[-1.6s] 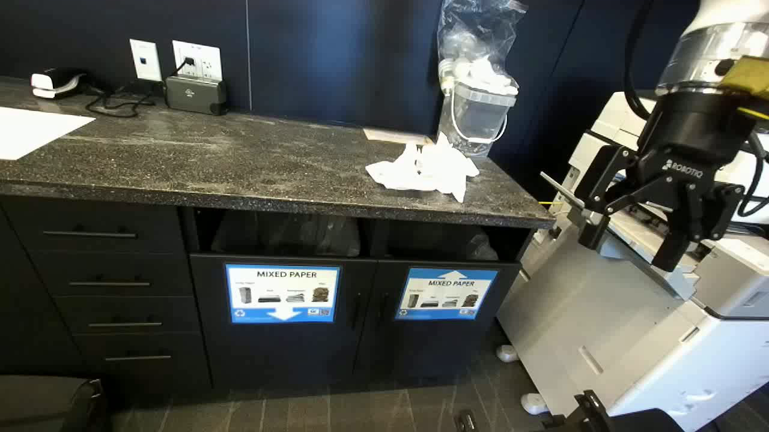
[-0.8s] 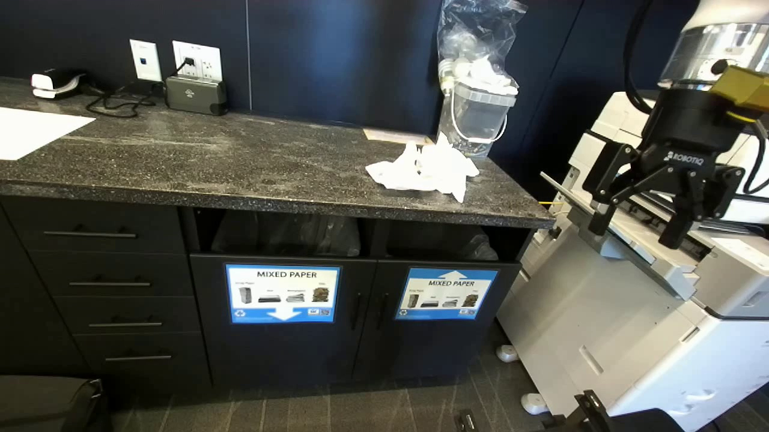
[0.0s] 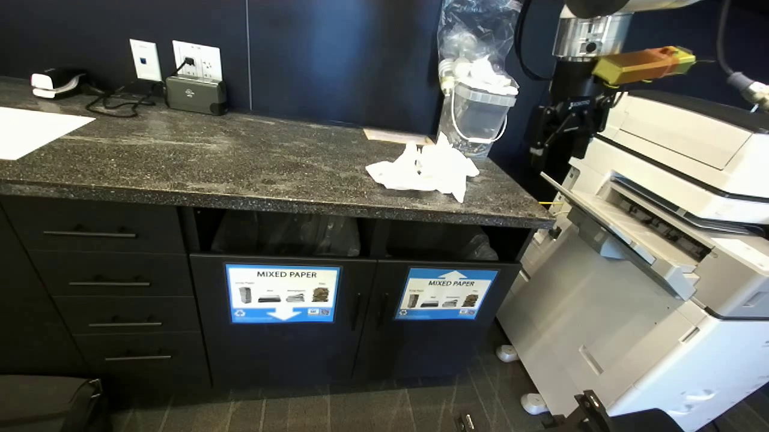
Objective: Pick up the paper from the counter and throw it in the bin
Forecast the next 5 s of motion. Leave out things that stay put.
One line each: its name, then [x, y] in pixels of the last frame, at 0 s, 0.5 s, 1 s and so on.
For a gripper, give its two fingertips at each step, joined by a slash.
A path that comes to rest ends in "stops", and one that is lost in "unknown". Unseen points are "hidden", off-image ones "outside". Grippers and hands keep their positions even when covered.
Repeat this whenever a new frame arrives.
crumpled white paper towel: [443, 172] [443, 172] [443, 172] [443, 172] [443, 172] [443, 172] [443, 173] [445, 176] [448, 178] [449, 180] [462, 186]
gripper: [578, 159]/[540, 168] [536, 131]/[512, 146] [484, 127]/[472, 142] [460, 141]/[454, 158] [457, 152]/[452, 168] [453, 153]/[450, 169] [446, 157]/[446, 174] [448, 170]/[449, 186] [450, 179]/[451, 188] [452, 184]/[453, 186] [465, 193]/[465, 194]

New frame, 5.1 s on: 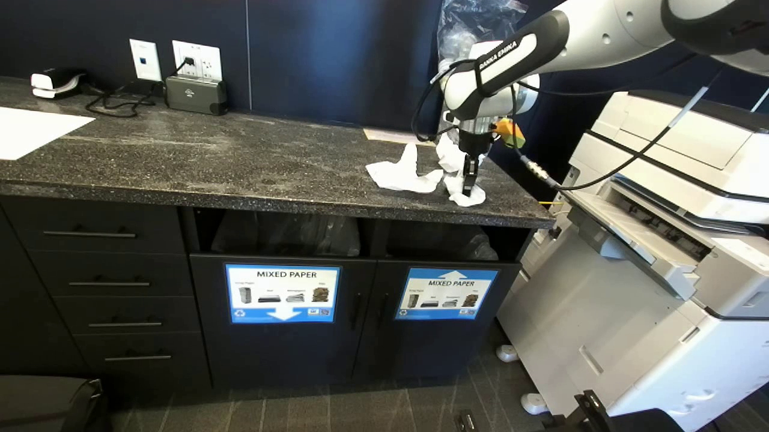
crumpled white paper towel: [464, 187] [464, 224] [464, 262] [463, 296] [456, 286] [449, 275] [448, 287] [451, 290] [459, 272] [463, 256] [461, 248]
gripper: [466, 195]/[466, 196] [476, 215]/[476, 216] [471, 255]/[470, 256] [470, 300]/[469, 302] [452, 301]/[451, 302] [456, 279]/[454, 280] [451, 281]/[449, 282] [454, 297]/[452, 298] [468, 274]/[466, 275] [463, 260]/[462, 261] [459, 252]/[458, 253]

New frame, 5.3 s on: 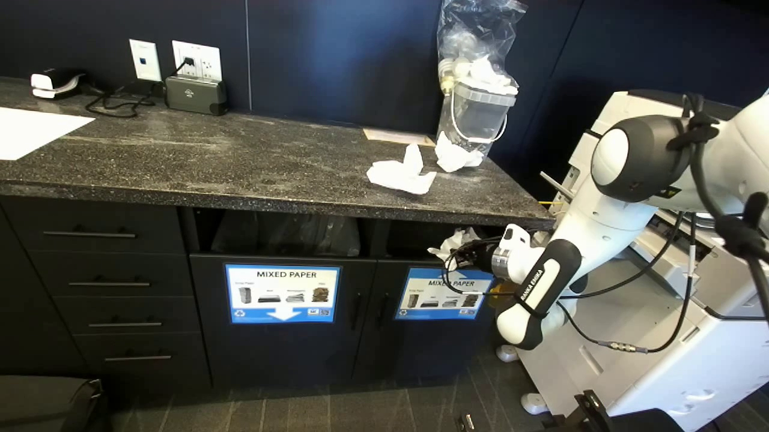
crumpled white paper towel: [458, 246] [456, 242] [447, 236] [444, 236] [449, 239] [449, 246] [437, 256] hidden hidden hidden hidden
gripper: [453, 252]/[452, 253] [455, 245]/[453, 245] [451, 236]/[450, 237] [449, 237]/[440, 241] [457, 237]/[437, 245] [460, 250]/[439, 255] [464, 255]/[441, 255] [479, 253]/[454, 251] [484, 266]/[456, 265] [511, 266]/[480, 266] [564, 267]/[529, 270]

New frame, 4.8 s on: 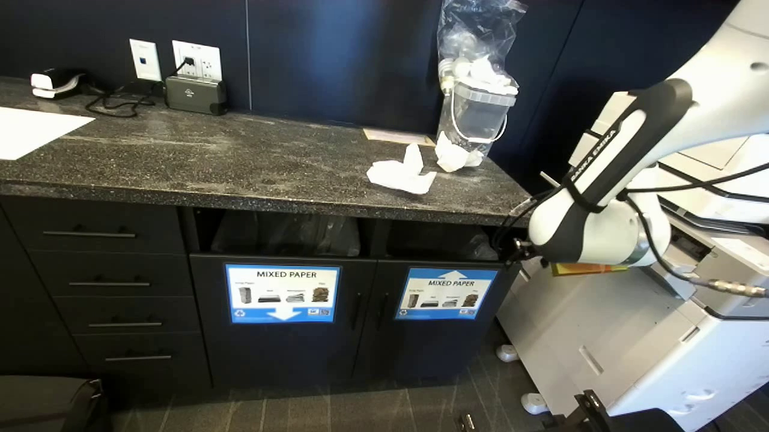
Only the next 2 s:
gripper: [539, 265]/[505, 267] [598, 268]/[562, 276] [622, 245]/[578, 258] [646, 223]/[586, 235] [694, 213]/[618, 224]

